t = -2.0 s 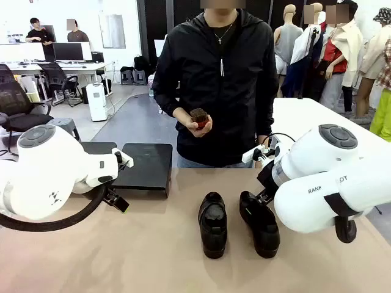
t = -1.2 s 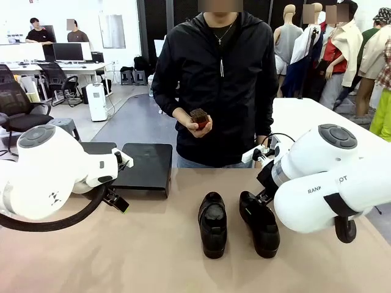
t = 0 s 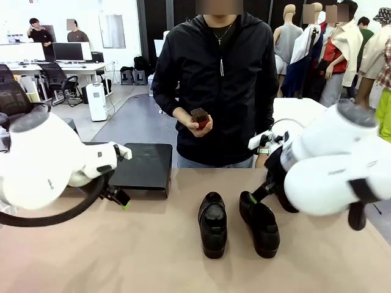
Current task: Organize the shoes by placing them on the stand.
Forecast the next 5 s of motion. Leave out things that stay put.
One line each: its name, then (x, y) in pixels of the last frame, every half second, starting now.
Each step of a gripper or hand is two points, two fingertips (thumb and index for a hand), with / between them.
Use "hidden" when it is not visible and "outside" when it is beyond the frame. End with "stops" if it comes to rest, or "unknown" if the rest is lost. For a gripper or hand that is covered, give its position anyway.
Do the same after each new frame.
black leather shoe: (285, 189) (285, 189) (285, 189) (285, 189) (285, 189) (260, 169) (235, 148) (223, 140) (227, 139) (229, 138) (231, 139)
red shoe brush: (200, 118) (199, 118) (202, 118) (205, 118) (208, 118) (200, 118) (192, 118) (188, 118) (210, 118) (215, 117) (207, 115)
hand on the left: (199, 126)/(210, 123) (197, 126)/(208, 123) (200, 126)/(211, 124) (203, 126)/(214, 124) (205, 126)/(217, 125) (197, 126)/(209, 124) (190, 125)/(201, 123) (182, 125)/(195, 125) (205, 120)/(221, 116) (210, 117)/(226, 114) (203, 115)/(218, 117)
hand on the right: (256, 170)/(260, 177) (255, 170)/(259, 177) (268, 174)/(274, 182) (281, 178)/(290, 186) (294, 183)/(305, 191) (269, 160)/(276, 175) (244, 138)/(247, 158) (232, 130)/(234, 153) (237, 127)/(240, 150) (240, 126)/(243, 149) (241, 127)/(245, 150)
robot's left gripper: (126, 204)/(104, 194) (60, 155)/(33, 152) outside outside stops
robot's right gripper: (277, 183)/(256, 196) (372, 152)/(343, 156) outside outside outside outside/(386, 148) outside (290, 159)/(269, 166) (340, 153)/(316, 151) outside outside

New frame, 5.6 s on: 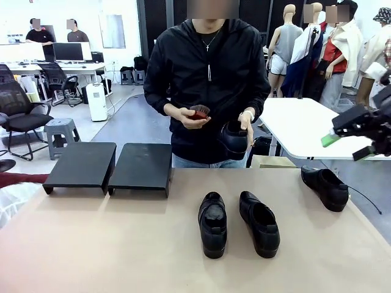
black leather shoe: (233, 140) (244, 144) (271, 161) (288, 186) (286, 192) (286, 192) (286, 192) (286, 192) (286, 192) hidden hidden
red shoe brush: (199, 113) (198, 118) (204, 123) (209, 123) (206, 123) (204, 122) (202, 121) (199, 120) (199, 120) (208, 121) (215, 120)
hand on the left: (194, 113)/(207, 121) (193, 126)/(205, 128) (200, 131)/(212, 133) (205, 132)/(216, 134) (202, 131)/(214, 133) (201, 130)/(212, 131) (199, 128)/(211, 130) (197, 127)/(209, 128) (198, 126)/(209, 127) (205, 127)/(217, 128) (212, 127)/(224, 128)
hand on the right: (243, 129)/(247, 150) (255, 133)/(258, 153) (286, 152)/(291, 163) (304, 181)/(310, 186) (294, 186)/(301, 190) (281, 182)/(287, 187) (268, 178)/(273, 183) (254, 174)/(260, 179) (244, 170)/(249, 176) outside outside
robot's right gripper: (354, 159)/(325, 143) outside outside outside/(390, 147) outside outside outside outside (298, 207)/(254, 198) (252, 209)/(216, 203) (266, 208)/(230, 203)

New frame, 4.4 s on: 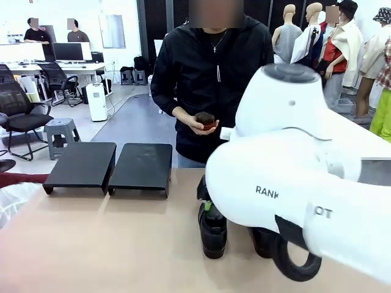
black leather shoe: (213, 225) (213, 225) (213, 225) (213, 225) (213, 225) (213, 225) (213, 225) (213, 219) (208, 212) (208, 224) (157, 234)
black leather shoe: hidden hidden hidden (325, 189) (325, 189) (325, 189) (325, 189) (327, 186) (320, 165) hidden (265, 134)
red shoe brush: (206, 121) (214, 120) (215, 121) (216, 121) (216, 121) (216, 121) (214, 121) (215, 121) (215, 121) (213, 121) hidden
hand on the left: (203, 127)/(216, 128) (212, 126)/(224, 128) (214, 127)/(224, 129) (214, 128)/(225, 131) (215, 128)/(225, 131) (215, 128)/(225, 130) (211, 128)/(222, 131) (214, 129)/(224, 131) (213, 128)/(225, 130) (211, 127)/(223, 129) outside
hand on the right: outside outside outside outside outside (344, 171)/(357, 176) (336, 184)/(345, 186) (343, 181)/(351, 183) outside outside (274, 124)/(280, 146)
robot's right gripper: (246, 212)/(209, 207) (258, 207)/(222, 203) (259, 218)/(227, 215) (243, 227)/(212, 224) (244, 228)/(214, 223) (238, 233)/(214, 229) (230, 234)/(221, 233) (225, 226)/(223, 226) (224, 221)/(223, 221) (222, 239)/(221, 239) (179, 247)/(178, 247)

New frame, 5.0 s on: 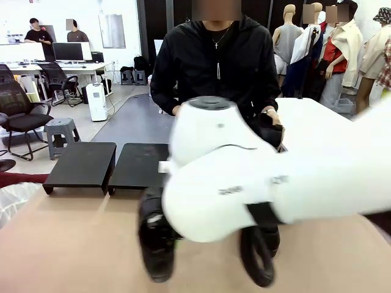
black leather shoe: (157, 234) (137, 234) (132, 243) (128, 251) stops
black leather shoe: (265, 134) (234, 135) hidden hidden hidden hidden (235, 135) (235, 133) stops
red shoe brush: hidden (196, 120) (197, 119) (197, 119) (206, 115) (216, 110) (225, 106) stops
hand on the left: outside (194, 126)/(205, 128) outside outside outside outside (220, 107)/(236, 101) stops
hand on the right: (274, 124)/(280, 146) (246, 125)/(250, 145) outside outside outside outside (242, 125)/(249, 144) (244, 122)/(249, 146) stops
robot's right gripper: (179, 247)/(178, 247) (148, 243)/(147, 243) (141, 258)/(133, 258) (166, 238)/(142, 234) (215, 228)/(179, 222) (164, 238)/(126, 243) (249, 227)/(213, 218) (360, 220)/(334, 192) (385, 212)/(366, 180) (385, 215)/(365, 183) (386, 216)/(366, 183)

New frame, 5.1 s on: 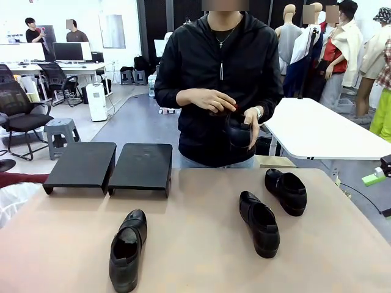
black leather shoe: (128, 251) (128, 251) (128, 251) (128, 251) (128, 251) (128, 251) (127, 251) (117, 243) (66, 205) (14, 166) (14, 167)
robot's left gripper: outside (105, 208)/(63, 203) (142, 210)/(101, 212) (151, 230)/(115, 230) (158, 247)/(125, 248) (159, 251)/(130, 253) (151, 252)/(137, 252) (141, 251)/(140, 251) (99, 214)/(97, 214) outside (16, 179)/(14, 178)

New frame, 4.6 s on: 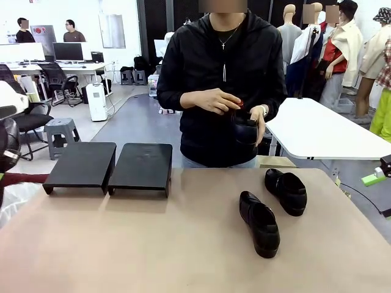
black leather shoe: (4, 159) (17, 169) (38, 160) (57, 150) (63, 156) (66, 157) (68, 159) stops
black leather shoe: (244, 129) (242, 128) (242, 127) (242, 127) (243, 129) (242, 128) (241, 128) (240, 127) (240, 127) (238, 127) (236, 127)
red shoe brush: (230, 106) (232, 106) (232, 107) (231, 107) (229, 106) (228, 106) (228, 106) (228, 106) (227, 106) (226, 106) (219, 105)
hand on the left: (223, 106)/(241, 101) (225, 106)/(242, 101) (225, 106)/(242, 102) (224, 106)/(241, 102) (222, 104)/(239, 100) (221, 104)/(239, 100) (221, 104)/(238, 100) (221, 105)/(238, 100) (221, 105)/(238, 101) (219, 105)/(236, 101) (212, 104)/(229, 100)
hand on the right: (253, 120)/(257, 145) (251, 119)/(254, 144) (250, 118)/(253, 144) (250, 119)/(253, 144) (251, 119)/(254, 145) (251, 119)/(254, 145) (250, 118)/(254, 144) (249, 118)/(252, 143) (248, 118)/(251, 143) (246, 118)/(250, 142) (244, 117)/(248, 142)
robot's left gripper: outside (14, 180)/(12, 180) (49, 153)/(48, 152) (63, 147)/(62, 147) (67, 153)/(66, 153) (74, 153)/(68, 152) (78, 146)/(59, 144) (88, 142)/(61, 138) (65, 138)/(46, 150) (72, 134)/(54, 158) (67, 132)/(49, 154)

